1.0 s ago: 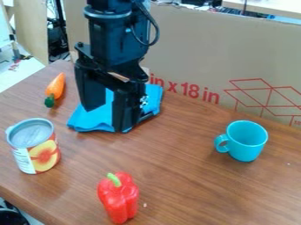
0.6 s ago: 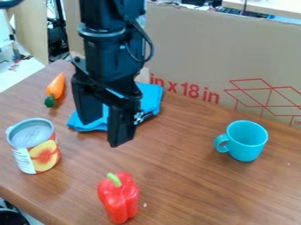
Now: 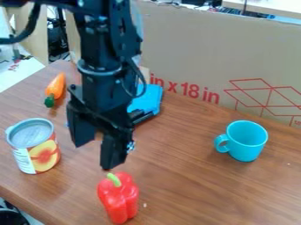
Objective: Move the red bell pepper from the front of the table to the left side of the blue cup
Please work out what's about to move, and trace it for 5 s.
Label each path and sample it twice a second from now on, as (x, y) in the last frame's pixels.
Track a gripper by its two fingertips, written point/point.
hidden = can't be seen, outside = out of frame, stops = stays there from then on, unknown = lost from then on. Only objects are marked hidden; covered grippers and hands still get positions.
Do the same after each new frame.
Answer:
red bell pepper: (119, 197) (119, 197) (119, 197) (119, 198) (120, 199) (116, 192) (111, 172) (154, 122) (185, 122) (200, 122) (200, 121)
black robot gripper: (85, 143)/(108, 167) (89, 160)/(111, 186) (100, 175)/(121, 202) (104, 178)/(121, 199) (108, 182)/(121, 195) (110, 180)/(117, 186) (114, 159)/(120, 164) (151, 107)/(156, 109) (181, 108)/(187, 109) (196, 108)/(201, 108) (186, 104)/(199, 105)

